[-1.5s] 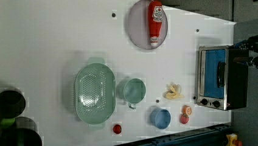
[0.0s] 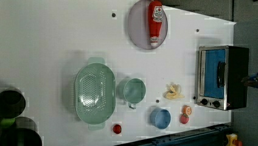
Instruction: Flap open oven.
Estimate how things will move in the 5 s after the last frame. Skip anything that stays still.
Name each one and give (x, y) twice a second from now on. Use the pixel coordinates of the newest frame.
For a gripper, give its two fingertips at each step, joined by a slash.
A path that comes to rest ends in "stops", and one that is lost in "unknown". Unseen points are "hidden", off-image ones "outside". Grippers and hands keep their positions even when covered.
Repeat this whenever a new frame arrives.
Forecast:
blue oven door with black handle: (214, 74) (214, 74) (214, 74) (214, 74) (214, 74) (214, 74) (214, 74) (210, 74) (203, 74) (192, 73) (192, 73)
black robot gripper: (241, 81)/(243, 84) (242, 80)/(244, 83) (243, 79)/(244, 81) (232, 77)/(232, 79) (224, 77)/(224, 78) (223, 75)/(223, 77) (220, 75)/(220, 76) (212, 73)/(212, 75) (199, 72)/(199, 73) (182, 73)/(182, 74) (178, 72)/(178, 74)

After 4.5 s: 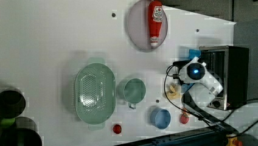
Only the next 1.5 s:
black robot gripper: (182, 73)/(182, 74) (179, 72)/(179, 74) (178, 68)/(178, 70) (203, 65)/(202, 68)

